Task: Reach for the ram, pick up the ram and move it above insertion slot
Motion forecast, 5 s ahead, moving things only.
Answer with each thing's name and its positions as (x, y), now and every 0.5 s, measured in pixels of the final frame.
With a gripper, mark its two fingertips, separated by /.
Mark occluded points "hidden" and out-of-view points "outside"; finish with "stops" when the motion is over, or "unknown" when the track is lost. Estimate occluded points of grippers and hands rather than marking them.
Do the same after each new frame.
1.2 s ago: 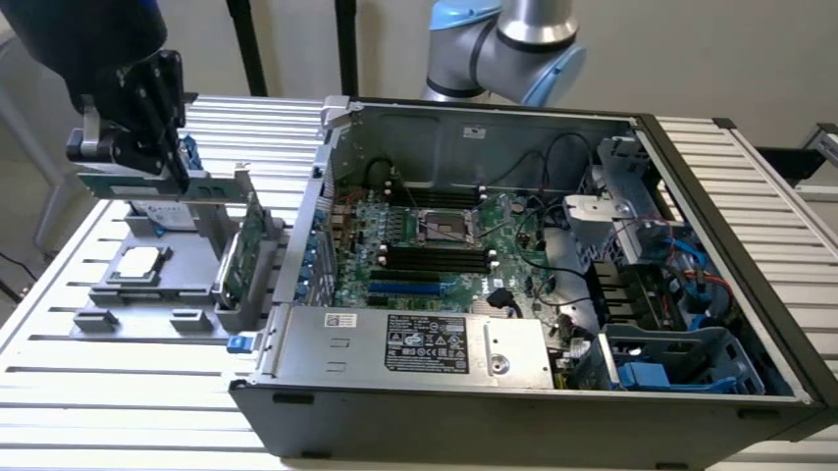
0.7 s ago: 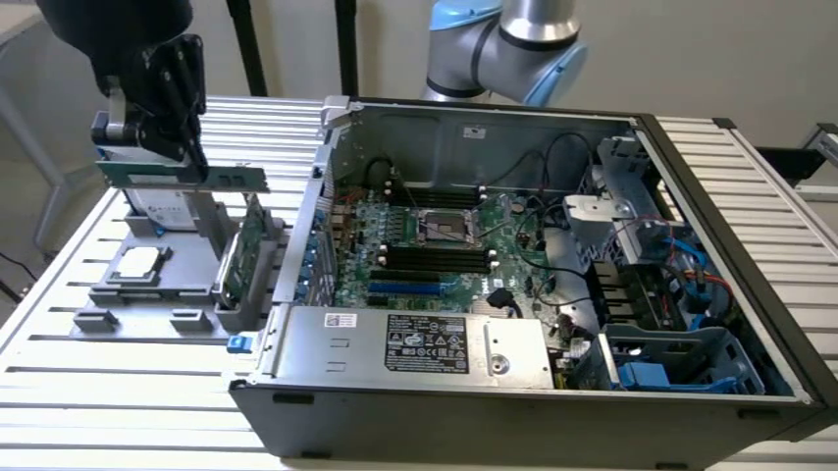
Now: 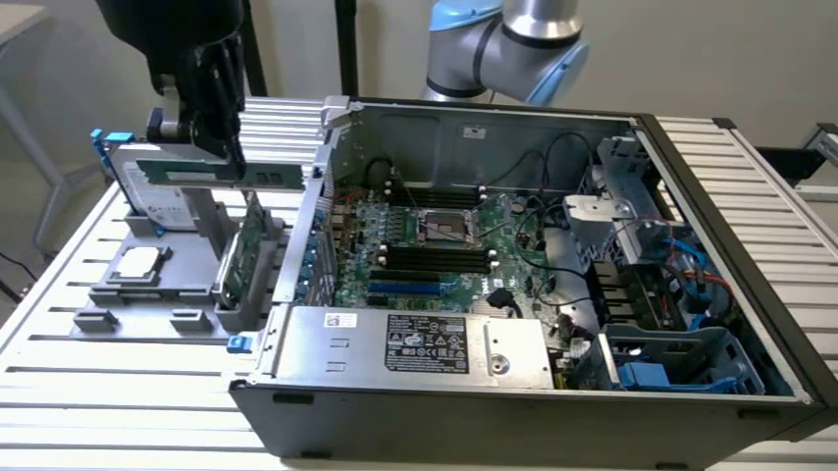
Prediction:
green RAM module: (221, 174) (249, 173) (277, 173) (304, 172) (332, 172) (355, 171) (381, 169) (401, 165) (409, 158) (417, 155) (424, 153)
gripper: (248, 173)/(247, 177) (277, 173)/(276, 176) (305, 173)/(304, 176) (332, 173)/(332, 176) (359, 173)/(359, 176) (386, 173)/(386, 176) (411, 171)/(411, 174) (426, 166)/(426, 169) (432, 160)/(433, 163) (437, 155)/(438, 157) (442, 155)/(442, 157)

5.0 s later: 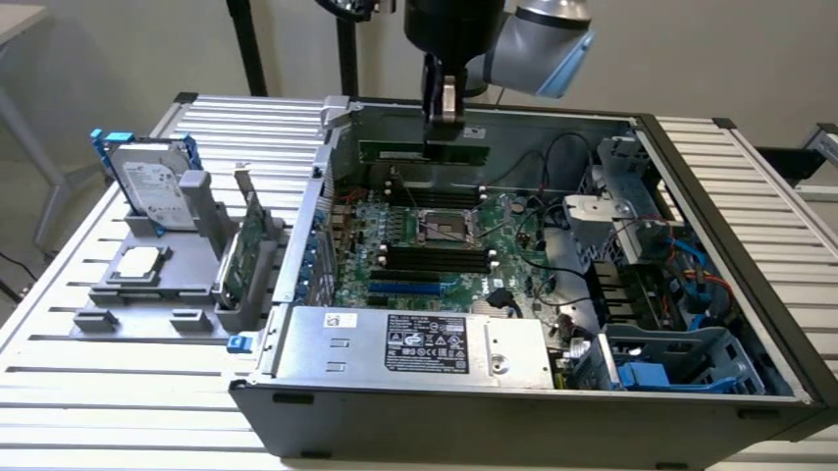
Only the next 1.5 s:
green RAM module: (424, 153) (430, 157) (434, 160) (437, 164)

